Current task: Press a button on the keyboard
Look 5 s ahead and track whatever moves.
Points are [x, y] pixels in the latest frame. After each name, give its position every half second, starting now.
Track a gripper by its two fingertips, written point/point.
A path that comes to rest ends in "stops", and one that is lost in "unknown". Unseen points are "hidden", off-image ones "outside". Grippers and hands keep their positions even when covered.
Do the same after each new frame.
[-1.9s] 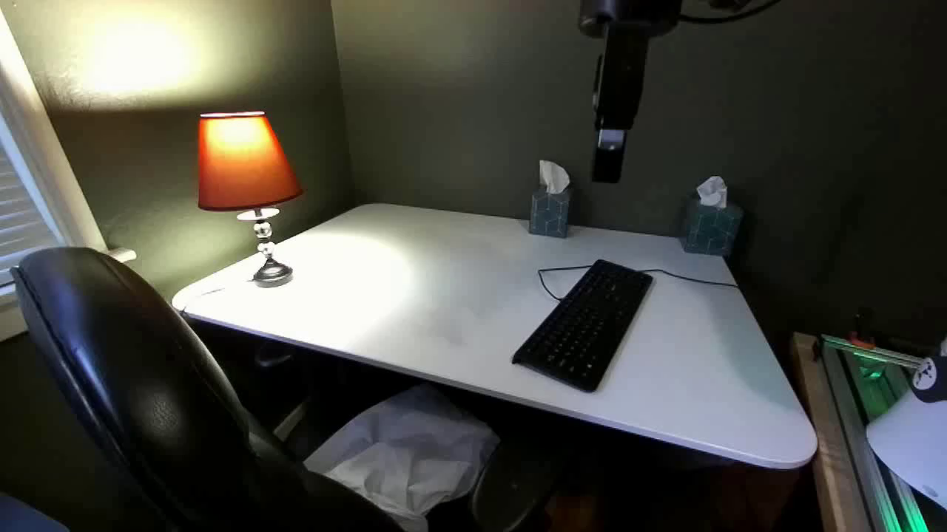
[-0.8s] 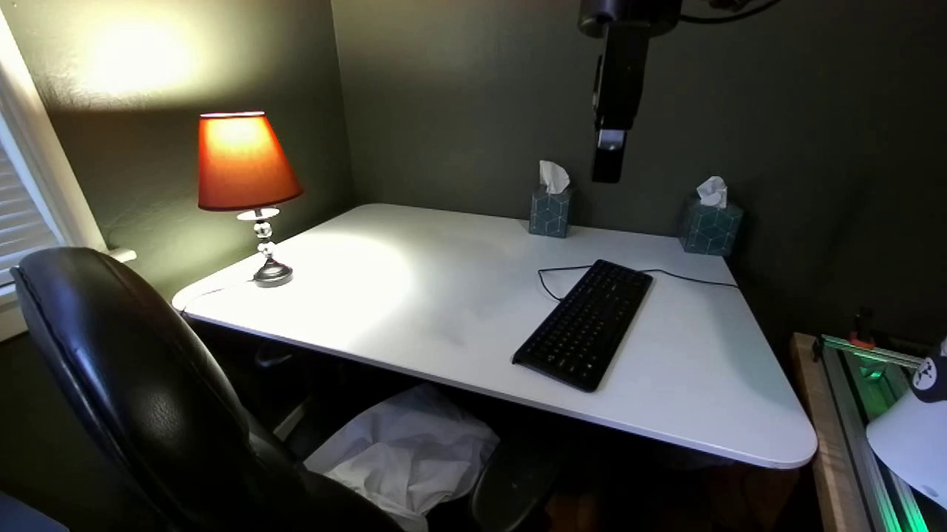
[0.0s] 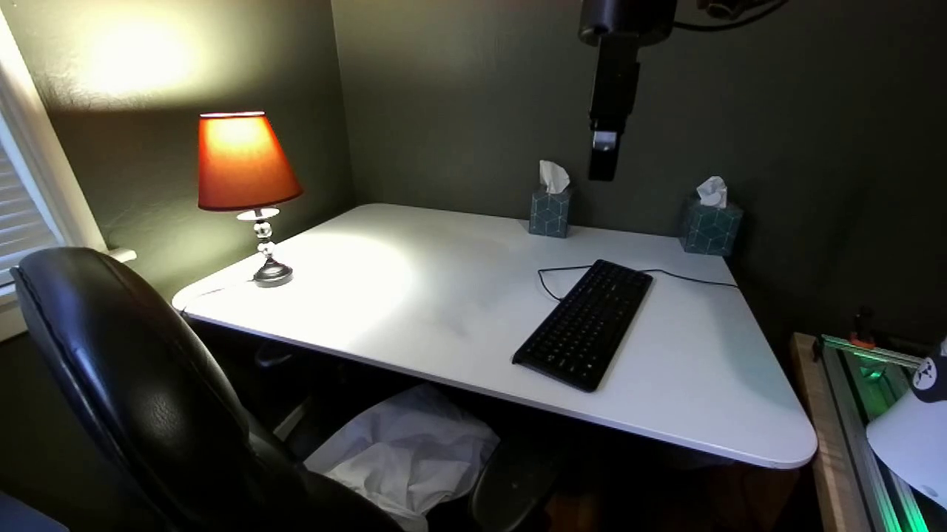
gripper: [604, 173]/[600, 180] [608, 181]/[591, 187] [627, 203]/[597, 208] [651, 217]/[613, 219] [662, 215]/[620, 214] [662, 219]/[620, 218] [666, 235]/[626, 241] [653, 249]/[617, 261] [655, 271]/[621, 281] [643, 292]/[630, 296] [633, 304]/[632, 304]

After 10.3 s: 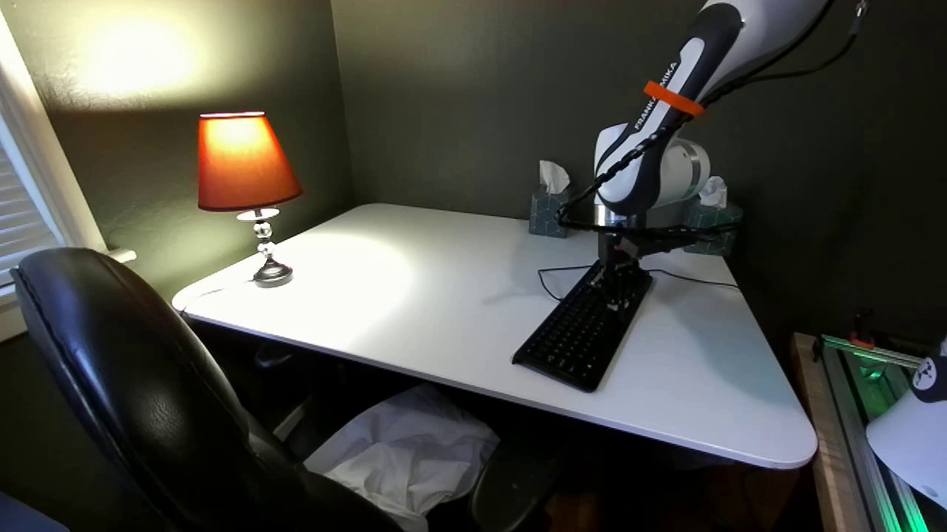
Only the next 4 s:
gripper: [617, 320]/[617, 320] [617, 320]/[617, 320] [615, 318]/[615, 319] [614, 314]/[607, 316] [626, 296]/[599, 306] [647, 281]/[609, 295] [667, 266]/[625, 283] [672, 254]/[628, 270] [680, 246]/[635, 260]

